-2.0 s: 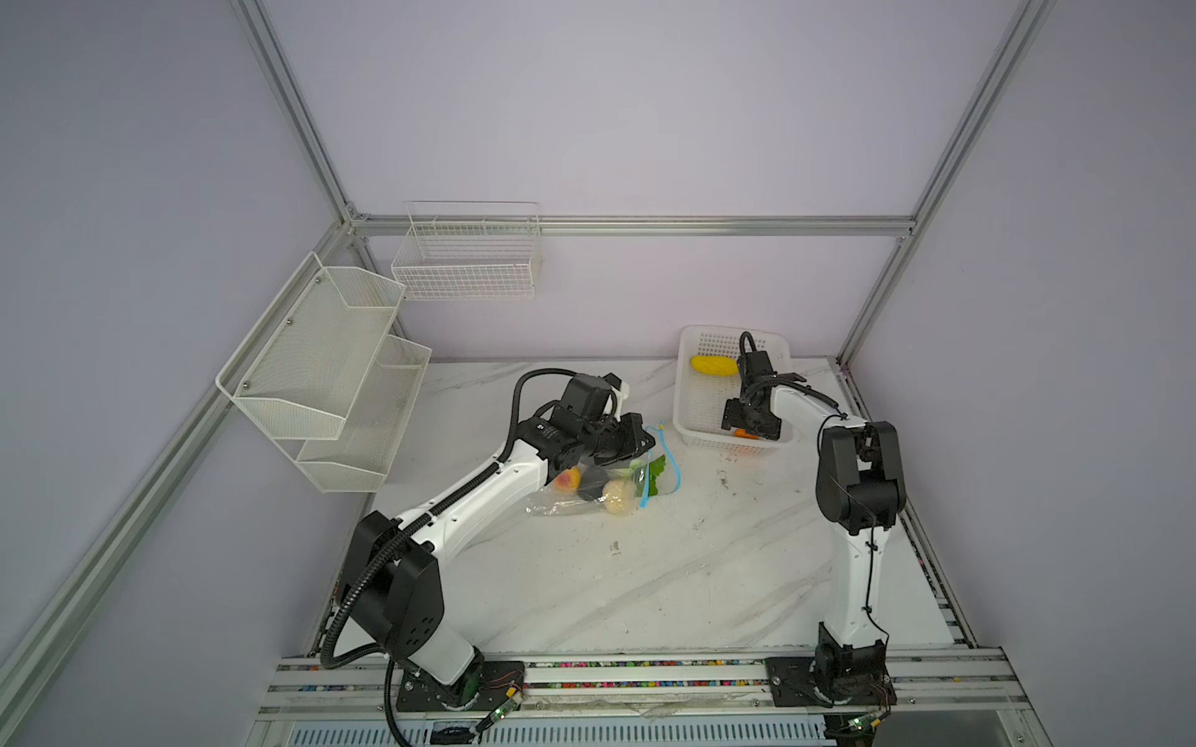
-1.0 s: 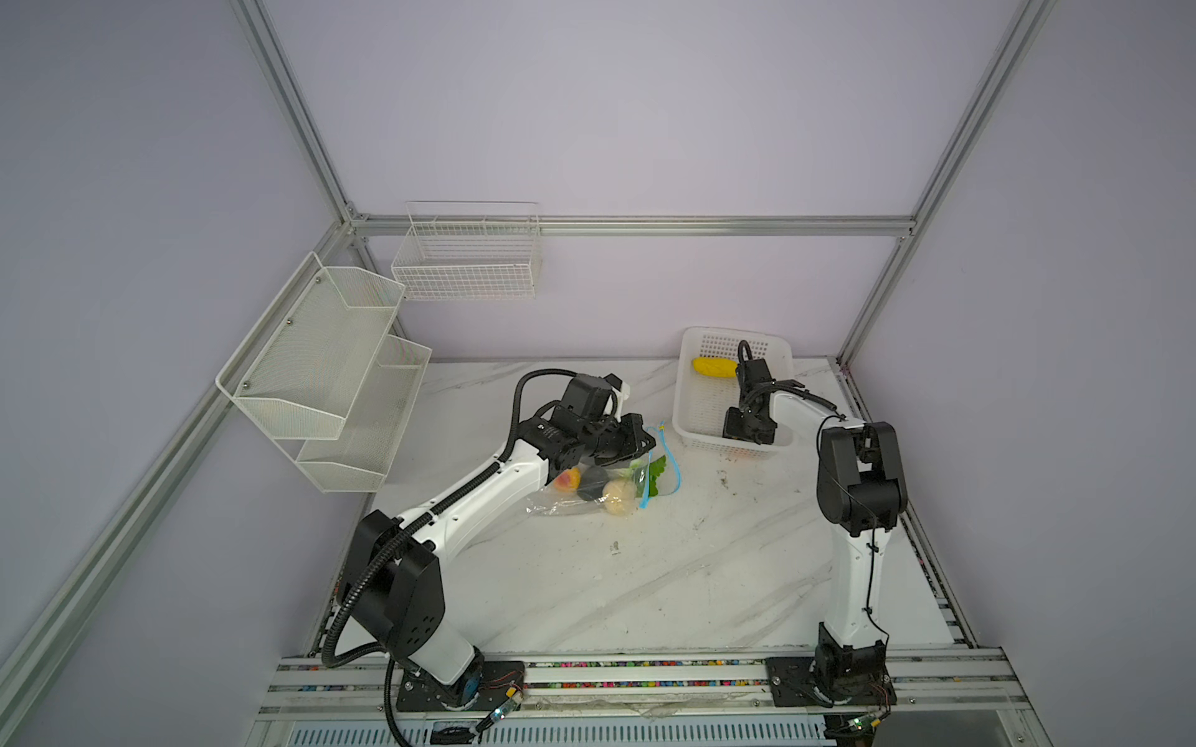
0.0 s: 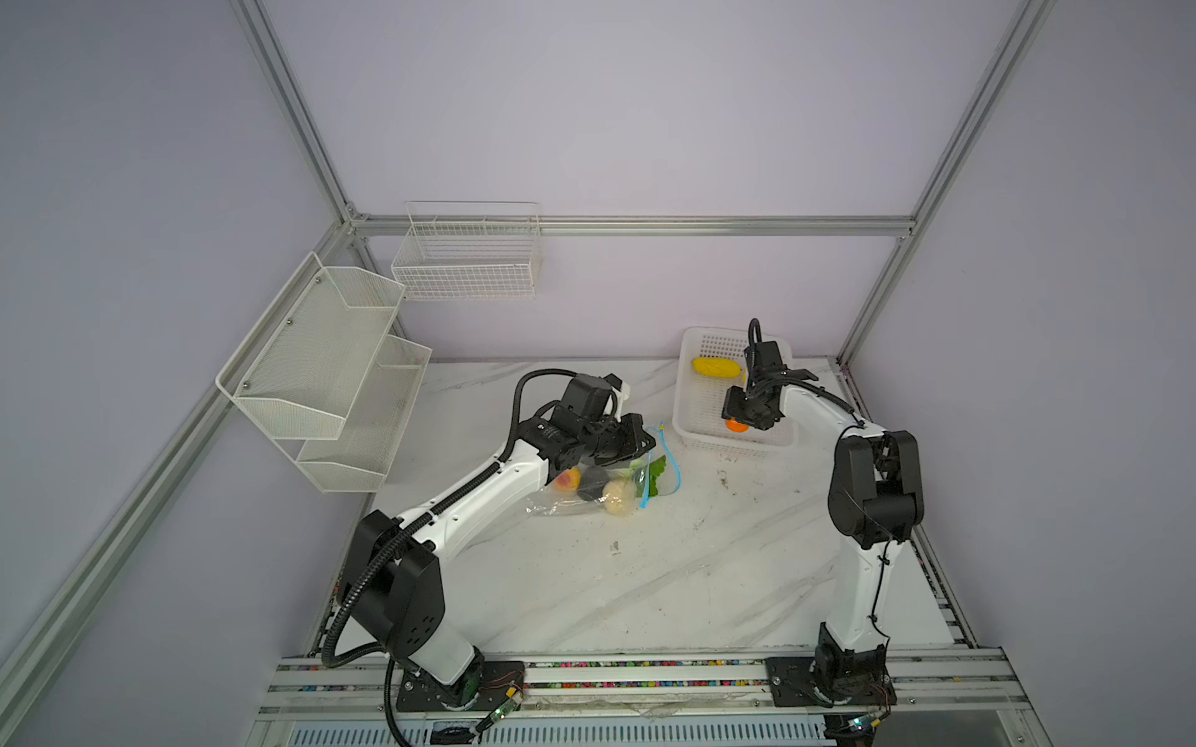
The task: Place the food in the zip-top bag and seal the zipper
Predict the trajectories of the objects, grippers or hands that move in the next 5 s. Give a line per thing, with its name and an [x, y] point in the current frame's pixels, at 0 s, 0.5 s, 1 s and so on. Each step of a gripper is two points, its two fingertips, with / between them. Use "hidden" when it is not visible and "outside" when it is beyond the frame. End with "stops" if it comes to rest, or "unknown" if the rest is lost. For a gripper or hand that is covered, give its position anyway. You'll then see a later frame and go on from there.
orange: [736, 422] [727, 424] [701, 439] [676, 455] [664, 463] [662, 467] [651, 475] [644, 479] stops
robot's right gripper: [725, 412]/[747, 418] [712, 410]/[734, 417] [666, 440]/[685, 444] [652, 449]/[671, 454] [649, 453]/[668, 458] [647, 454]/[668, 459] [647, 454]/[669, 459] [655, 433]/[678, 438] [682, 378]/[706, 384] [729, 367]/[753, 375] [735, 367]/[759, 371]

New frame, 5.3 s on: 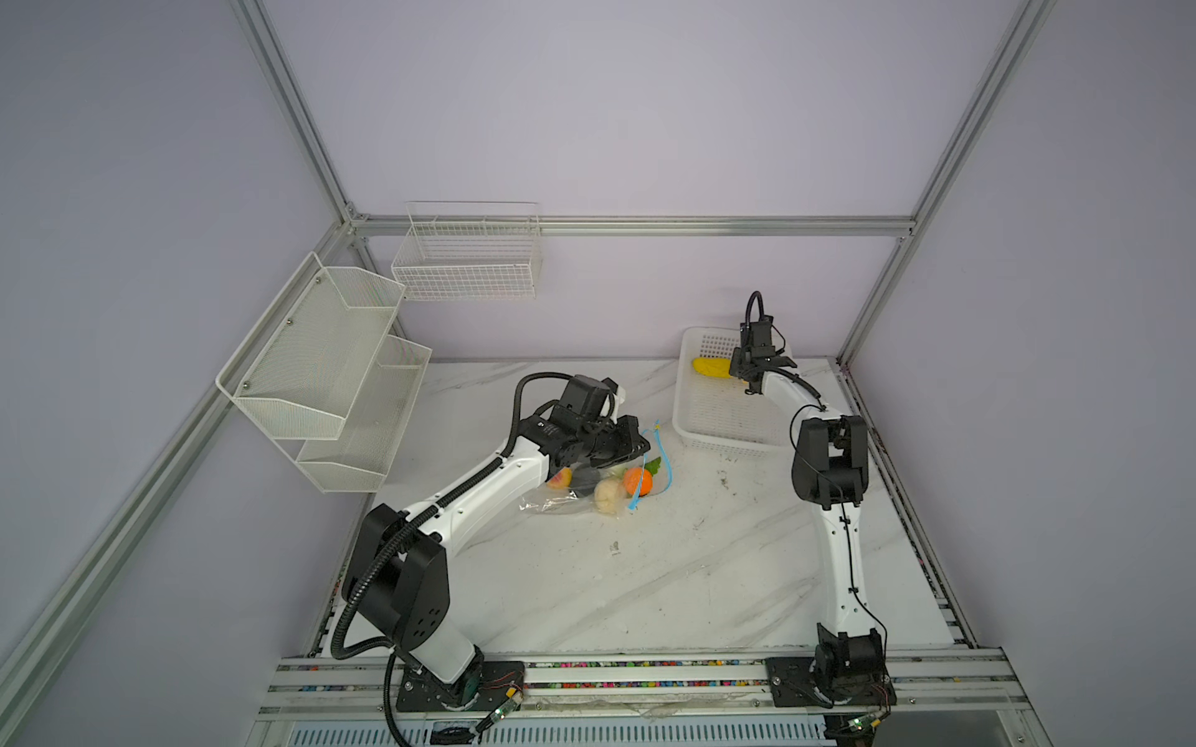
yellow lemon: hidden hidden hidden hidden hidden hidden hidden [711, 422] [687, 446] [663, 455] [652, 470]
robot's right gripper: [742, 359]/[767, 364] [745, 363]/[770, 368] [745, 364]/[767, 368] [743, 365]/[763, 369] [743, 368]/[763, 372] [748, 375]/[768, 380] [739, 385]/[758, 393] [705, 412]/[724, 420] [678, 439]/[695, 445] [648, 452]/[665, 457] [635, 459]/[653, 463]

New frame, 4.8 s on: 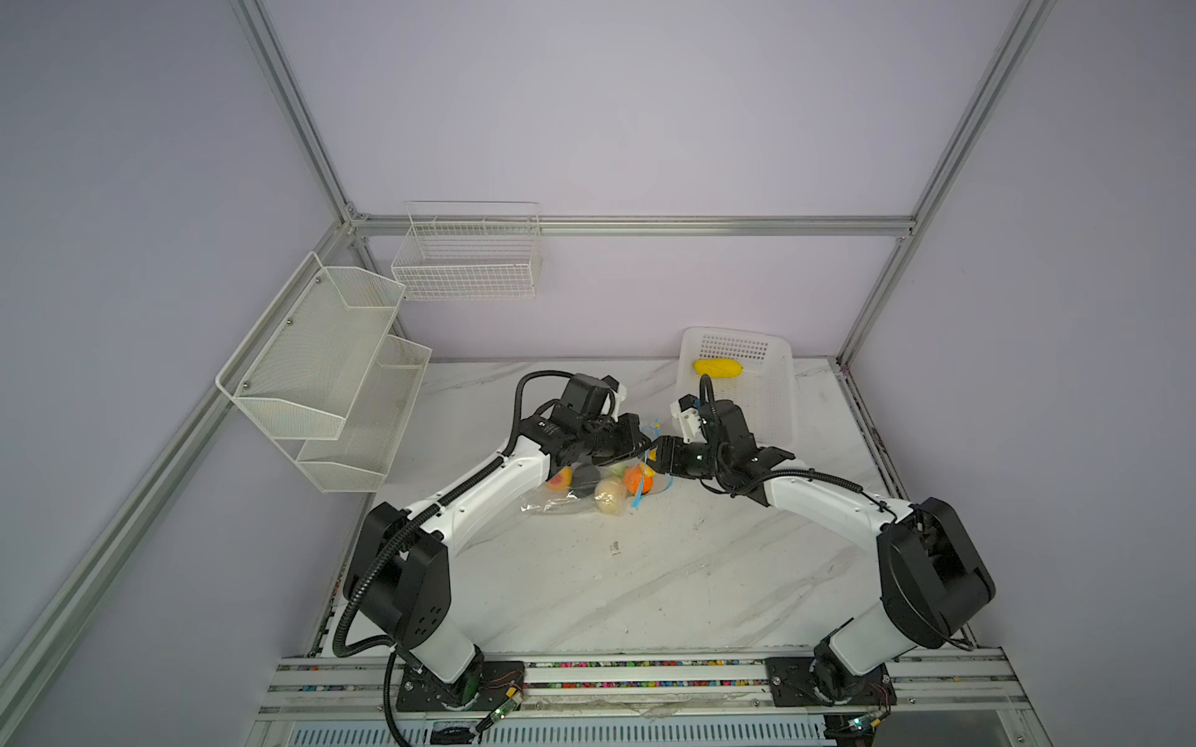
yellow lemon: [656, 459] [648, 482] [642, 483] [640, 484] stops
robot's right gripper: [639, 455]/[656, 459] [633, 461]/[653, 465] [632, 460]/[652, 464] [634, 461]/[650, 462] [633, 468]/[643, 468] [661, 440]/[672, 440] [677, 397]/[689, 397] [685, 362]/[698, 363] [707, 350]/[722, 352] [714, 354]/[729, 355] [717, 358]/[739, 360]

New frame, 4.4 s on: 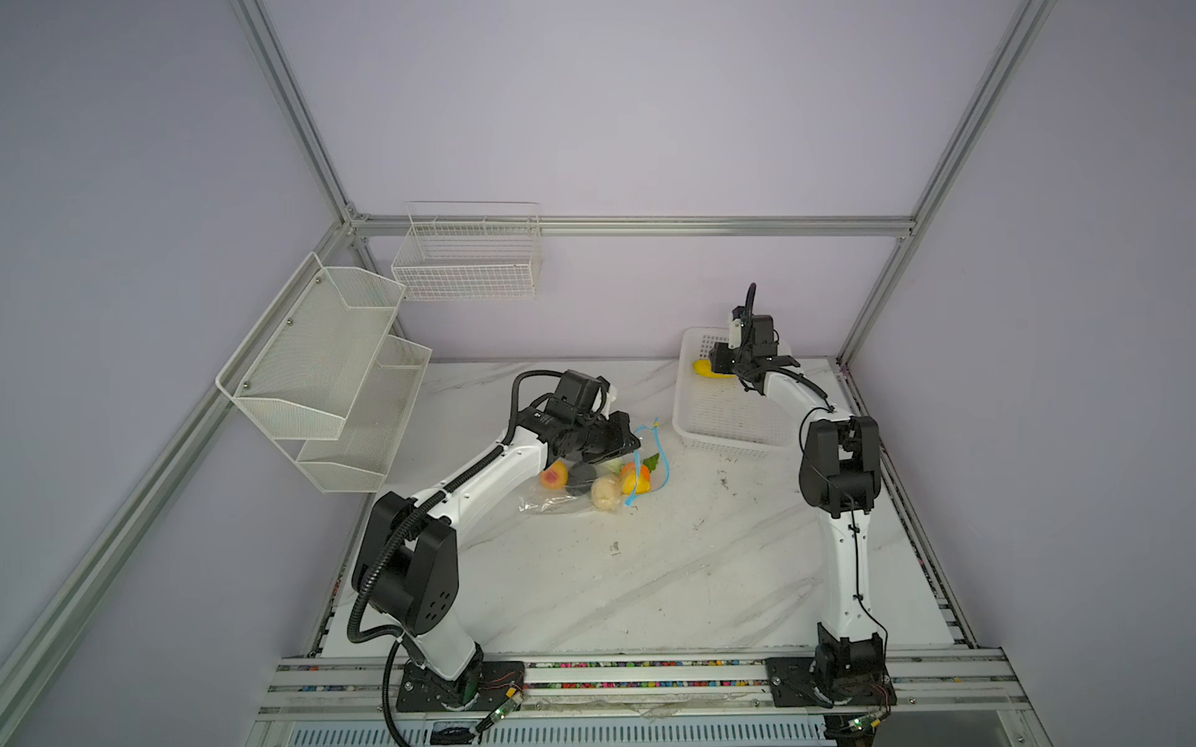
yellow corn cob: [718, 368] [716, 369] [715, 369] [713, 371] [716, 376] [719, 379] [721, 382] [723, 385] [733, 368] [710, 398] [691, 429]
robot's right gripper: [711, 353]/[727, 354] [719, 357]/[739, 359] [712, 357]/[737, 359] [709, 362]/[732, 364] [706, 376]/[727, 378] [705, 378]/[727, 380] [706, 383]/[726, 383] [709, 386]/[726, 386] [717, 370]/[735, 370] [675, 413]/[692, 412] [678, 435]/[695, 432]

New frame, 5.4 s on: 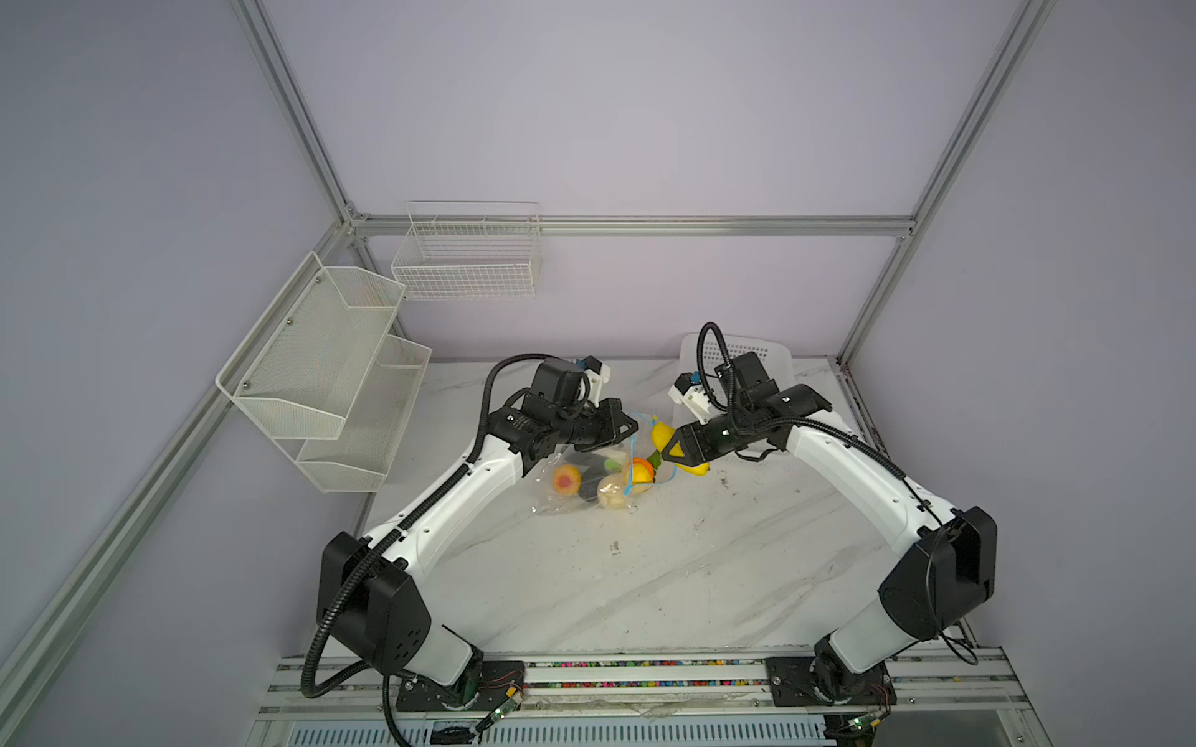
yellow corn cob: [680, 448] [668, 453] [655, 459] [651, 464] [647, 465] [645, 462] [645, 458] [644, 459] [641, 458] [630, 455] [620, 453]
robot's right gripper: [664, 456]/[679, 450] [647, 464]/[661, 458] [635, 460]/[650, 454] [630, 454]/[647, 448] [626, 456]/[641, 452] [625, 447]/[645, 443] [643, 423]/[666, 419] [671, 462]/[687, 461] [665, 468]/[678, 468] [658, 471]/[664, 471] [651, 466]/[653, 466]

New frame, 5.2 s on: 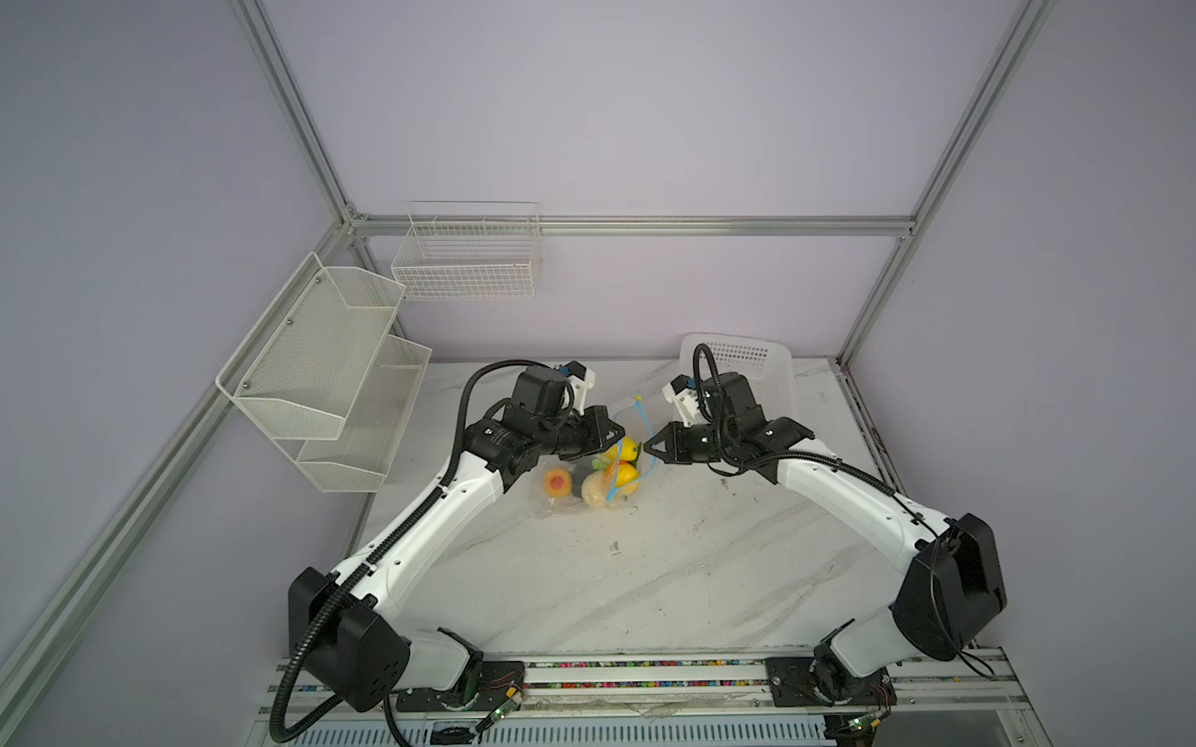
clear zip-top bag: [598, 465] [632, 445] [623, 428] [609, 454] [613, 471] stops
orange: [622, 472] [643, 476] [618, 470] [604, 495] [613, 506] stops
yellow lemon: [626, 476] [648, 451] [627, 445] [607, 474] [611, 484] stops
yellow corn cob: [617, 452] [618, 460] [600, 451] [579, 478] stops
red-yellow peach: [557, 484] [624, 496] [610, 487] [594, 521] [607, 530] stops
dark round food: [583, 482] hidden hidden [581, 499] stops
beige round food: [596, 489] [648, 491] [634, 484] [622, 508] [635, 514] stops
green leafy vegetable: [611, 465] [656, 465] [642, 449] [630, 469] [639, 478] [647, 478] [645, 476] [645, 472] [647, 474] [645, 474] hidden
robot's left gripper: [623, 433]/[624, 433] [610, 414]/[611, 414] [606, 402]/[607, 402] [601, 408]/[602, 408] [608, 423]/[608, 422] stops
robot's right gripper: [646, 447]/[647, 447] [639, 396]/[640, 396] [634, 382]/[634, 382] [622, 398]/[622, 398] [614, 414]/[615, 414] [632, 411]/[649, 408] [630, 491]/[649, 476] [620, 494]/[646, 481] [630, 489]/[655, 478] [626, 484]/[641, 476] [633, 475]/[634, 475]

